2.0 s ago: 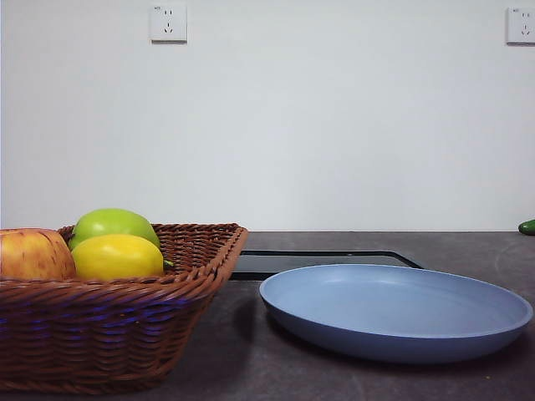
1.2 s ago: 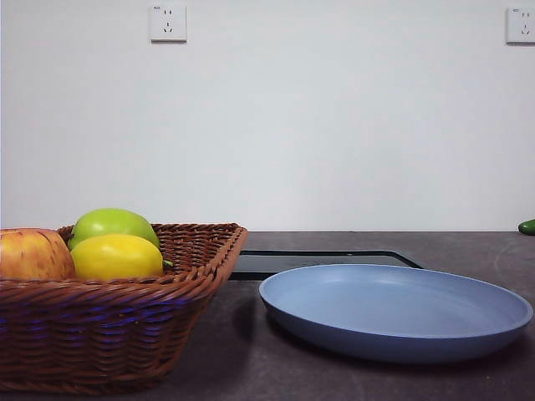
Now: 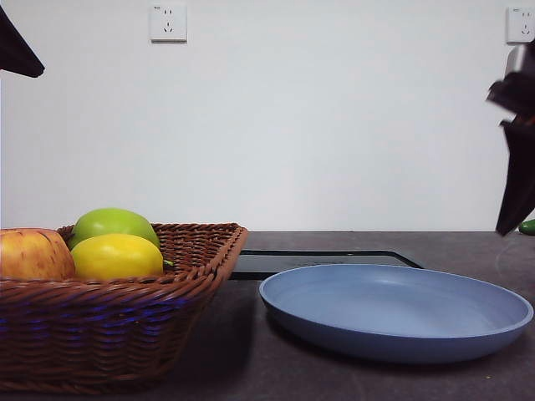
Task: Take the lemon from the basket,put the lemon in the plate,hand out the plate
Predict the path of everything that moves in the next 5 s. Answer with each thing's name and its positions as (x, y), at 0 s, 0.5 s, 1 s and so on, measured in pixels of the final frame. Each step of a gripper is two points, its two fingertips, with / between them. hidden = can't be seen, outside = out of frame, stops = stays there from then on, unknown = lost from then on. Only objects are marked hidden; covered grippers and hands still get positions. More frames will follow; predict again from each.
yellow lemon: (116, 260) (116, 260) (116, 260) (116, 260) (115, 260) (122, 249) (178, 177) (286, 104) (373, 116) (393, 151) (400, 164)
blue plate: (395, 312) (395, 312) (401, 288) (419, 229) (429, 219) (428, 217) (426, 213) (410, 194) (400, 181) (401, 184) (389, 194)
left gripper: (43, 70)/(37, 76) (42, 72)/(36, 78) (49, 67)/(31, 79) (76, 70)/(35, 91) (132, 186)/(114, 177) (139, 264)/(121, 252) (201, 189)/(168, 175) (321, 107)/(275, 102) (417, 122)/(360, 118) (439, 137)/(372, 137) (431, 63)/(376, 86)
right gripper: (500, 234)/(533, 244) (475, 305)/(510, 307) (489, 277)/(498, 282) (511, 216)/(520, 222) (519, 207)/(528, 213) (518, 204)/(527, 210) (513, 200)/(523, 206) (498, 190)/(507, 195) (489, 184)/(499, 189) (490, 186)/(499, 191) (475, 190)/(484, 194)

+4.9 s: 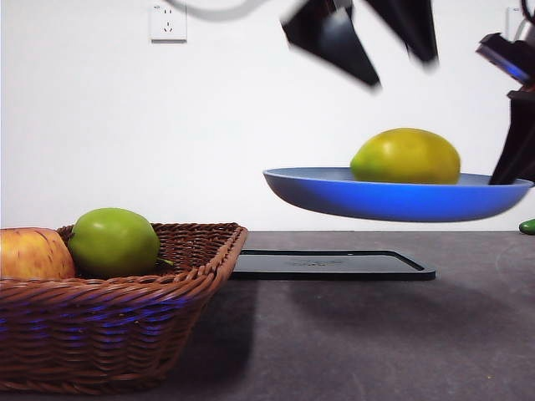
yellow lemon: (406, 160) (377, 177) (354, 238) stops
blue plate: (398, 193) (353, 197) (338, 249) stops
left gripper: (431, 63)/(376, 86) outside outside outside outside outside outside (45, 22)/(40, 29) (37, 24)/(33, 32) (36, 25)/(32, 33) outside
right gripper: (488, 190)/(497, 195) (425, 191)/(433, 195) (400, 245)/(406, 248) (401, 224)/(423, 234) outside outside outside (471, 31)/(476, 38) stops

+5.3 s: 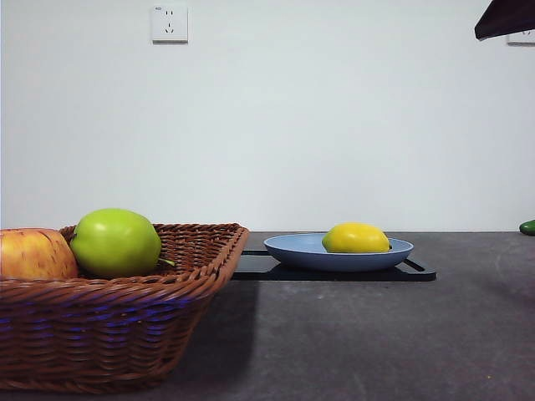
right gripper: (475, 30)/(479, 39) (475, 30)/(479, 39) (475, 30)/(479, 39) (475, 30)/(479, 39) (507, 22)/(510, 31) outside outside outside outside outside outside

